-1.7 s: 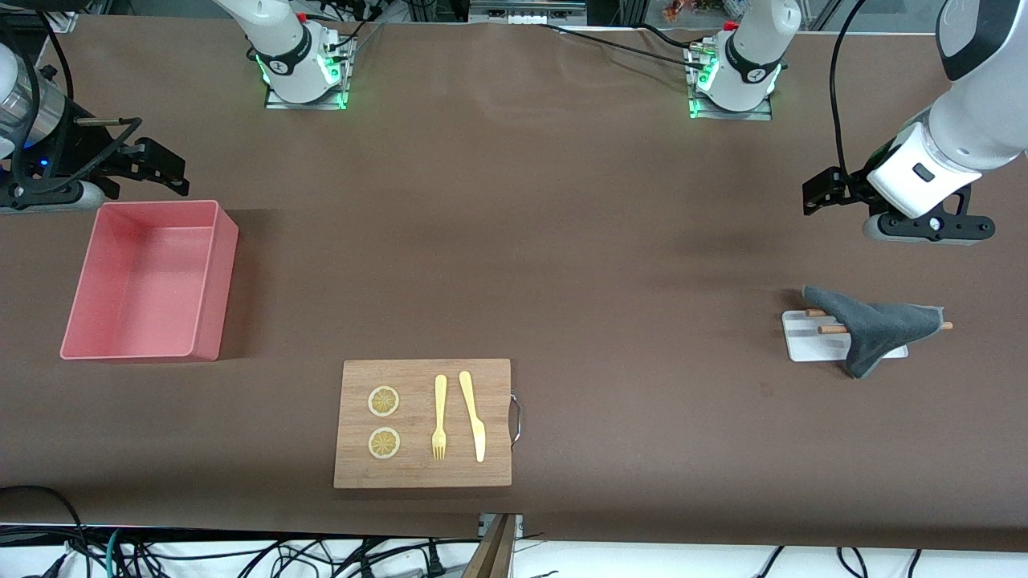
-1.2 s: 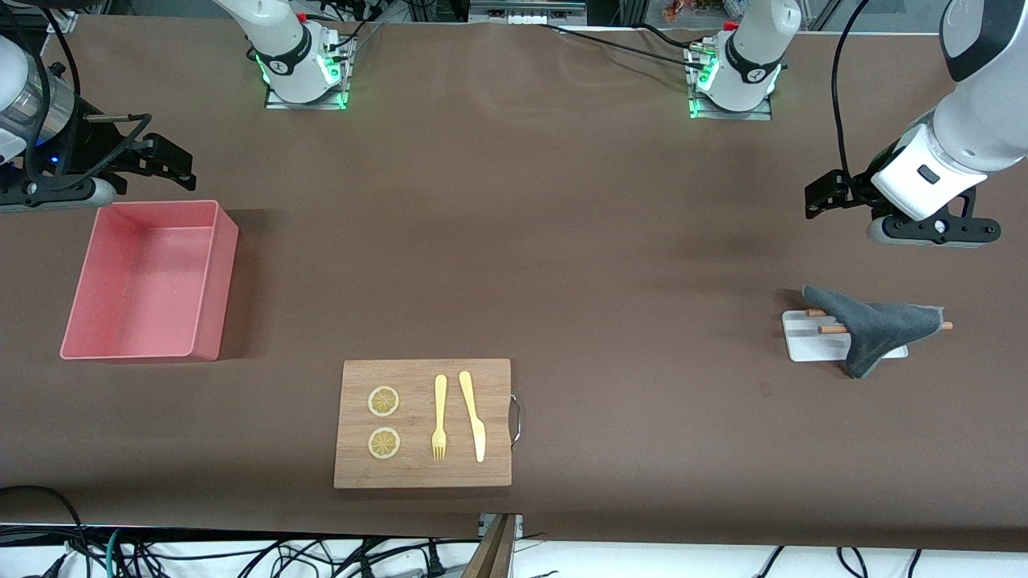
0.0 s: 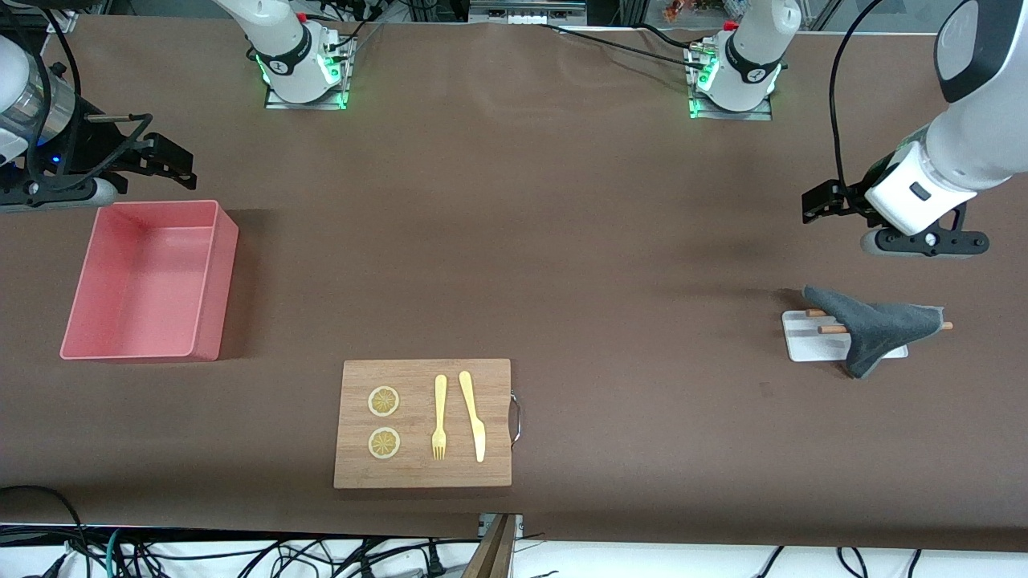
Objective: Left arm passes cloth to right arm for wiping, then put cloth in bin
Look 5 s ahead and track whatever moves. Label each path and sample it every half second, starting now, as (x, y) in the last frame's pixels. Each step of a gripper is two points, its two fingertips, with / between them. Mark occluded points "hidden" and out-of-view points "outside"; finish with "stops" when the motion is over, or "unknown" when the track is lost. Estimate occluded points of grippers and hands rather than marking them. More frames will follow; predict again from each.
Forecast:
grey and pink cloth: (871, 328) (871, 328) (871, 328) (871, 328) (871, 328) (871, 328) (871, 328) (871, 328) (870, 327) (861, 322) (824, 308)
robot's left gripper: (806, 217)/(867, 220) (794, 220)/(851, 215) (774, 240)/(830, 217) (762, 258)/(799, 220) (767, 272)/(784, 229) (780, 294)/(792, 252) (800, 298)/(810, 256) (811, 304)/(820, 264) (822, 290)/(824, 279) (819, 283)/(819, 282) (784, 240)/(785, 240)

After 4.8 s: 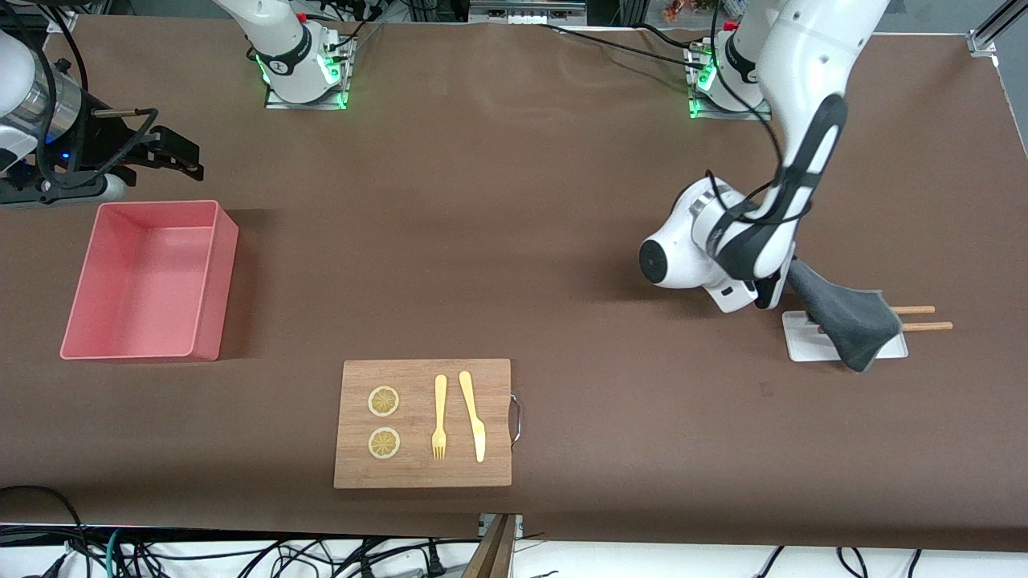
grey and pink cloth: (846, 315) (780, 295) (713, 275) (650, 246) (590, 212) (537, 184) (520, 188) (504, 192) (497, 196) (493, 201) (489, 205)
robot's left gripper: (792, 259)/(792, 258) (786, 216)/(786, 215) (730, 185)/(731, 184) (619, 181)/(620, 180) (551, 142)/(552, 142) (526, 122)/(527, 122) (491, 119)/(492, 119) (484, 127)/(485, 127) (484, 127)/(485, 127) (482, 124)/(483, 125) (477, 122)/(478, 123)
robot's right gripper: (137, 180)/(199, 175) (145, 173)/(206, 167) (213, 174)/(271, 162) (288, 191)/(329, 147) (328, 237)/(339, 181) (368, 258)/(358, 207) (423, 242)/(414, 196) (466, 237)/(461, 190) (503, 236)/(503, 190) (515, 256)/(518, 208) (504, 278)/(510, 228)

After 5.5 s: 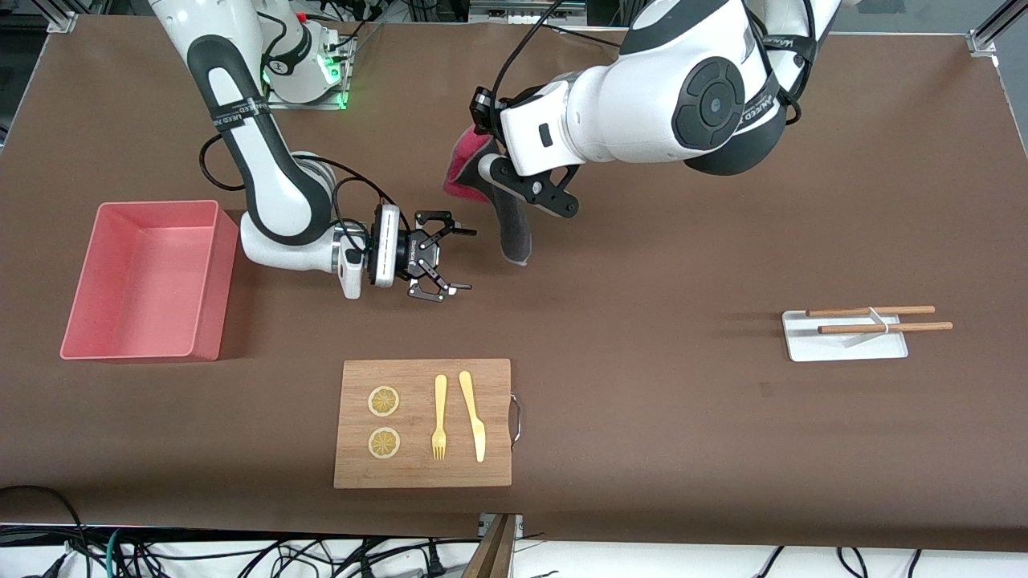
grey and pink cloth: (493, 188) (514, 217) (512, 208) (521, 193) (517, 203) (507, 214) (500, 223) (499, 224) (493, 216) (474, 236) (443, 249)
robot's left gripper: (478, 126)/(479, 126) (499, 142)/(500, 143) (498, 132)/(498, 133) (515, 110)/(516, 111) (500, 127)/(501, 127) (491, 149)/(492, 150) (486, 155)/(487, 156) (485, 156)/(486, 157) (485, 156)/(486, 157) (482, 153)/(489, 161) (474, 134)/(514, 176)
robot's right gripper: (473, 285)/(477, 235) (463, 261)/(463, 212) (446, 230)/(445, 180) (467, 189)/(464, 141) (503, 172)/(503, 123) (508, 175)/(510, 142) (504, 179)/(504, 178) (488, 190)/(488, 189) (459, 196)/(459, 195) (446, 197)/(446, 196) (434, 202)/(434, 201)

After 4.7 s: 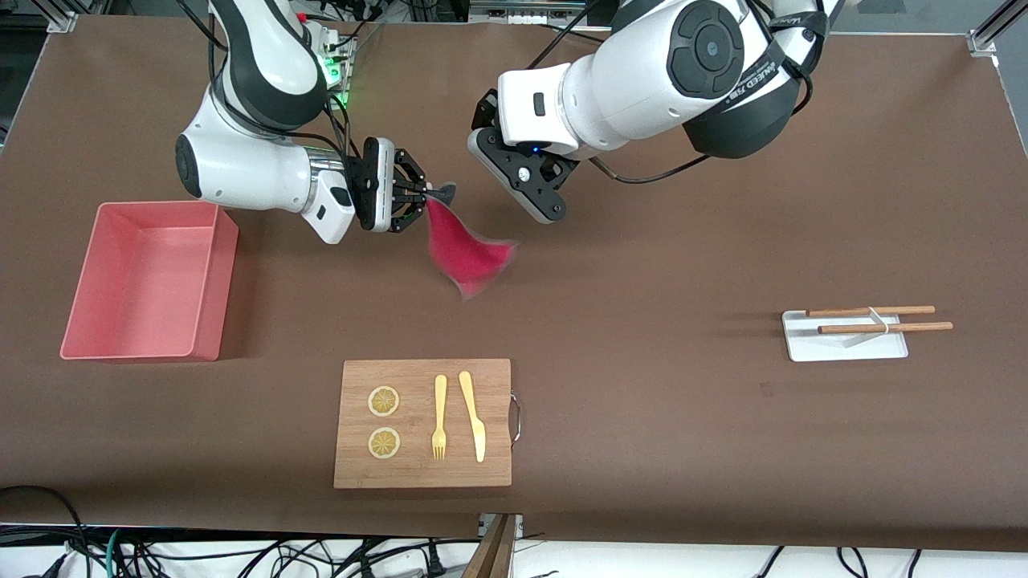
grey and pink cloth: (463, 249) (431, 250) (403, 253) (390, 265) (389, 263) (390, 264) (366, 270) (344, 269) (323, 268) (355, 279) (410, 288)
robot's left gripper: (478, 147)/(497, 168) (495, 126)/(542, 172) (610, 155)/(671, 178) (735, 201)/(799, 209) (768, 234)/(831, 244) (838, 227)/(899, 226) (827, 206)/(892, 207) (824, 198)/(887, 199) stops
robot's right gripper: (442, 198)/(442, 197) (423, 207)/(423, 206) (392, 222)/(392, 221) (373, 235)/(373, 234) (371, 234)/(371, 234) (370, 255)/(371, 256) (334, 268)/(335, 268) (262, 258)/(262, 258) (294, 256)/(295, 256) (379, 253)/(380, 253) (451, 247)/(452, 248)

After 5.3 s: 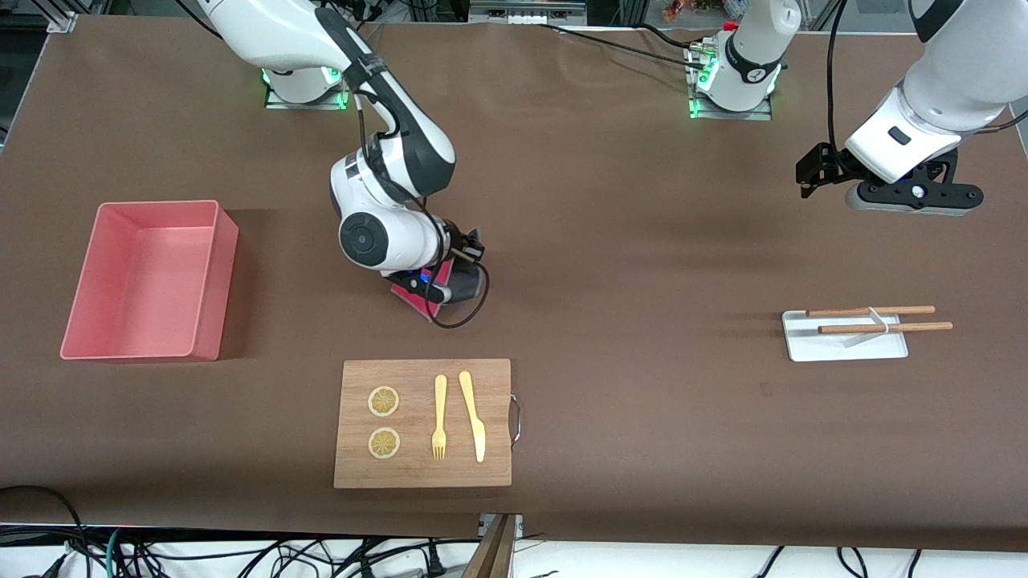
grey and pink cloth: (434, 287) (432, 279) (341, 277) (265, 256) (203, 227) (166, 230) (130, 232) (115, 243) (175, 281) (178, 299) (178, 299)
robot's left gripper: (805, 192)/(870, 197) (809, 192)/(874, 196) (809, 191)/(873, 195) (808, 190)/(873, 194) (808, 190)/(873, 194) (808, 190)/(873, 194) (808, 190)/(872, 194) (807, 190)/(872, 194) (818, 192)/(883, 194) (848, 209)/(913, 209) (855, 211)/(919, 211)
robot's right gripper: (468, 241)/(469, 242) (408, 251)/(408, 251) (296, 258)/(296, 258) (222, 212)/(223, 212) (143, 174)/(144, 174) (69, 166)/(71, 165) (41, 173)/(42, 173) (51, 191)/(52, 190) (72, 236)/(102, 227) (62, 243)/(120, 230) (79, 180)/(144, 175)

